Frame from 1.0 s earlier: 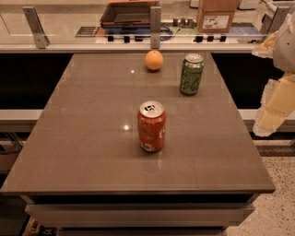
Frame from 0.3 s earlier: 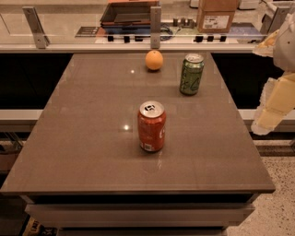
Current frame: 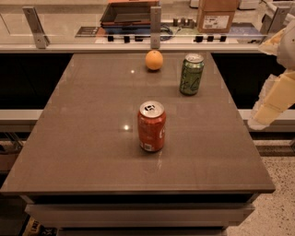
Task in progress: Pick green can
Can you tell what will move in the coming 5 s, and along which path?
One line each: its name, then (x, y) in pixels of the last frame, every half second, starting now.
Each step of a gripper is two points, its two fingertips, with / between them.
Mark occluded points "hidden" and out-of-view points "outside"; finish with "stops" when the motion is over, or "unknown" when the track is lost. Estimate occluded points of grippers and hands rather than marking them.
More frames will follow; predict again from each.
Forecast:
white robot gripper with yellow fingers: (253, 125)/(260, 48) (243, 118)/(268, 51) (228, 112)/(268, 57) (217, 108)/(264, 62) (209, 102)/(261, 61) (206, 97)/(258, 59) (202, 89)/(255, 56) (195, 84)/(246, 55) (187, 81)/(234, 55) (176, 80)/(218, 58) (171, 80)/(212, 60)

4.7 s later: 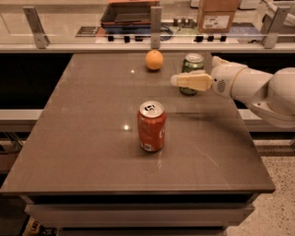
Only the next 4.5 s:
green soda can: (192, 75) (192, 75) (189, 75) (184, 76) (182, 76) (181, 75) (182, 72) (187, 60) (193, 48) (196, 41)
white robot gripper with yellow fingers: (173, 80)/(215, 59) (170, 80)/(210, 61) (171, 77)/(202, 62) (173, 73)/(192, 63) (173, 72)/(187, 63) (172, 71)/(186, 62) (173, 68)/(188, 59) (178, 56)/(193, 47) (183, 45)/(199, 36) (186, 37)/(202, 28)

